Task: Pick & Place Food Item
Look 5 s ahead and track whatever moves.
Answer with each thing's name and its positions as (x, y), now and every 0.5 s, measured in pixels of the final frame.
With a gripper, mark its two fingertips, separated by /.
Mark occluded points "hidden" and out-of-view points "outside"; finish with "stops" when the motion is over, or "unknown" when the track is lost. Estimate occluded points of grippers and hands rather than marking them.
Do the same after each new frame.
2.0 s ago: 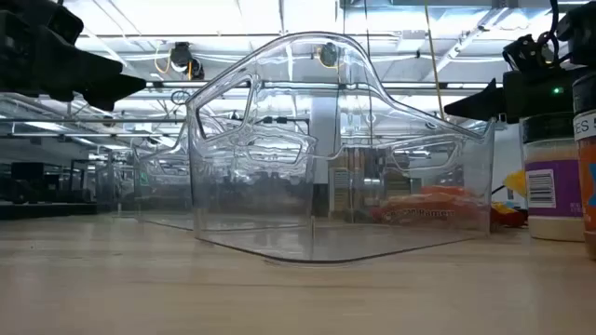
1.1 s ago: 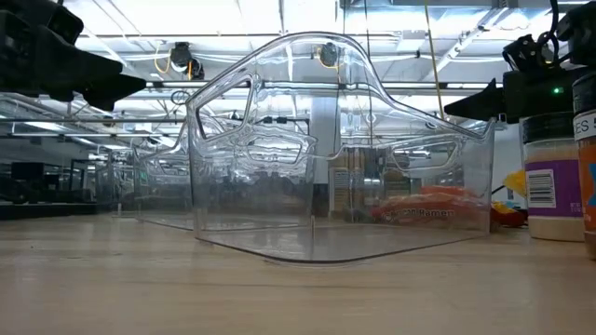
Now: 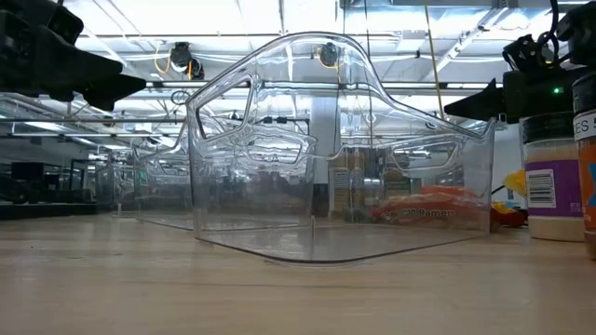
robot's right gripper: (447, 125)/(449, 125) (447, 125)/(449, 125) (447, 125)/(449, 125) (447, 125)/(449, 125) (447, 90)/(445, 95) (476, 9)/(466, 27) (431, 72)/(433, 86) (427, 155)/(447, 156) (450, 196)/(469, 196) (456, 192)/(460, 192) (448, 136)/(448, 136)

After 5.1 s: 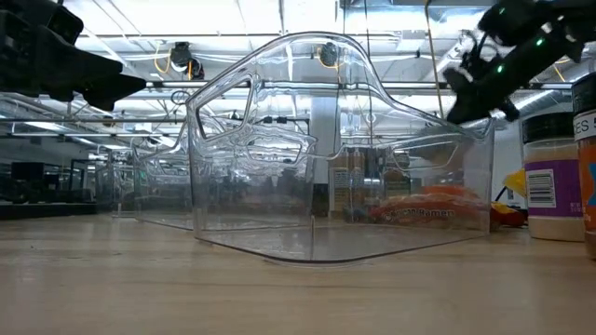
blue and tan food pouch: (435, 153) (395, 66) (352, 36) (342, 30) (339, 31) (340, 32) (327, 33) (239, 61) (179, 99) (154, 140) (121, 173)
robot's left gripper: (146, 86)/(122, 70) (145, 43)/(121, 21) (153, 21)/outside (239, 20)/(236, 7) (302, 28)/(306, 23) (304, 14)/(305, 12) (299, 9)/(299, 9) (235, 13)/(236, 13) (172, 71)/(172, 71) (149, 111)/(149, 111) (135, 144)/(137, 144)
robot's right gripper: (444, 118)/(444, 118) (410, 38)/(410, 38) (378, 7)/(378, 7) (366, 2)/(366, 2) outside (367, 2)/(367, 2) outside/(367, 3) outside/(376, 7) outside/(377, 18) stops

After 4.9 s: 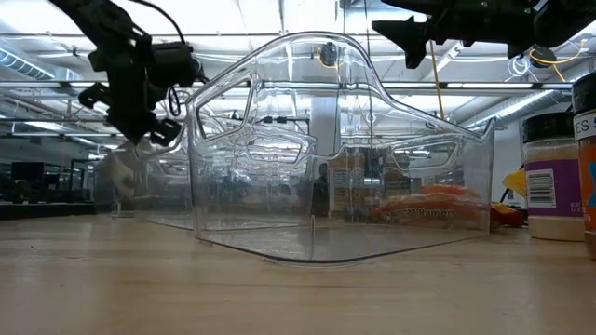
blue and tan food pouch: (120, 172) (125, 177) (125, 187) (128, 200) stops
orange ramen packet: (442, 195) (442, 195) (442, 195) (442, 195) (442, 195) (442, 195) (442, 195) (442, 191) (440, 176) (438, 161) (424, 132)
robot's left gripper: (137, 142)/(139, 143) (124, 150)/(130, 153) (106, 146)/(125, 157) (112, 140)/(129, 149) (221, 94)/(227, 87) (207, 97)/(212, 87) (207, 99)/(212, 89) (207, 99)/(212, 89) (207, 99)/(212, 89) (207, 99)/(212, 89) (207, 98)/(214, 81)
robot's right gripper: outside/(377, 19) (386, 0)/(377, 24) (386, 3)/(377, 27) (386, 4)/(377, 27) (387, 7)/(378, 29) (405, 110)/(407, 118) (432, 172)/(431, 171) (433, 185)/(433, 180) (433, 180)/(433, 180) (433, 137)/(433, 137) (406, 51)/(406, 51)

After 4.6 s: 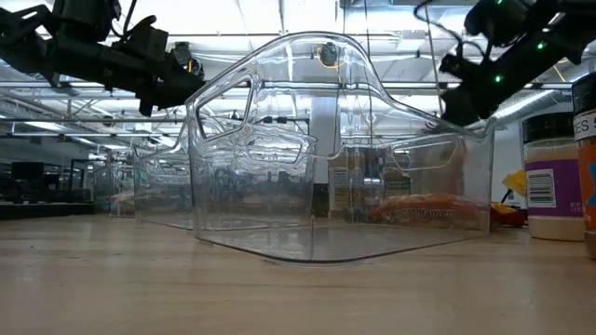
orange ramen packet: (438, 159) (422, 128) (407, 98) (391, 67) (391, 67) (391, 68) (392, 69) (375, 62) (311, 67) (230, 106) (174, 137)
robot's left gripper: (207, 99)/(212, 89) (209, 94)/(216, 73) (264, 50)/(262, 22) (339, 32)/(333, 3) (387, 40)/(384, 13) (381, 58)/(387, 38) (384, 49)/(387, 37) (382, 42)/(383, 40) (311, 42)/(312, 41) (221, 98)/(222, 98) (166, 136)/(167, 136)
robot's right gripper: (431, 129)/(431, 129) (404, 39)/(404, 39) (405, 14)/(405, 14) (399, 20)/(399, 20) (394, 26)/(394, 26) (394, 23)/(394, 23) (394, 24)/(394, 24) (392, 22)/(389, 27) outside/(401, 5) (414, 4)/(405, 22) (412, 8)/(403, 24)

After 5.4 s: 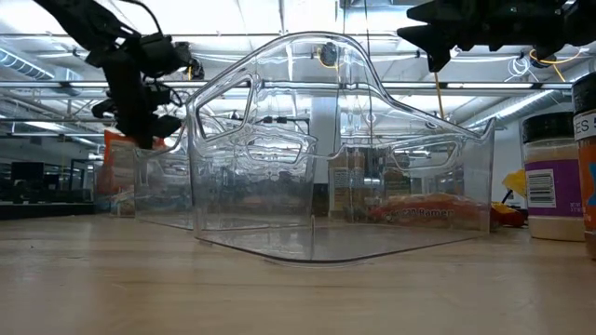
orange ramen packet: (129, 163) (125, 173) stops
robot's left gripper: (148, 152)/(149, 152) (145, 163)/(147, 163) (141, 165)/(149, 167) (141, 160)/(154, 164) (171, 121)/(181, 121) (211, 56)/(214, 48) (217, 66)/(220, 57) (224, 80)/(227, 71) stops
robot's right gripper: (411, 10)/(402, 26) (411, 9)/(402, 25) (411, 10)/(402, 26) (411, 9)/(402, 26) (411, 11)/(402, 27) (412, 19)/(403, 35) outside (538, 41)/(518, 65) (587, 136)/(570, 148) (578, 169)/(563, 175) (583, 175)/(578, 177)

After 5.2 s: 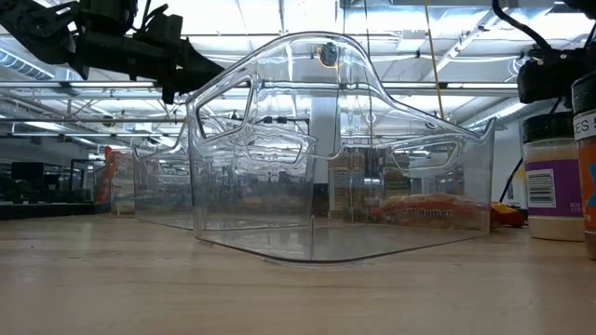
yellow food pouch: hidden hidden hidden hidden (382, 31) hidden (446, 3) (428, 6) (425, 4) (366, 28) (306, 52)
robot's left gripper: (224, 81)/(227, 73) (224, 81)/(227, 73) (225, 75)/(228, 66) (234, 62)/(237, 42) (288, 26)/outside outside outside outside outside outside (292, 20)/(292, 20)
robot's right gripper: (586, 170)/(585, 170) (575, 141)/(575, 141) (474, 68)/(474, 68) (436, 53)/(436, 53) outside outside outside outside outside outside outside

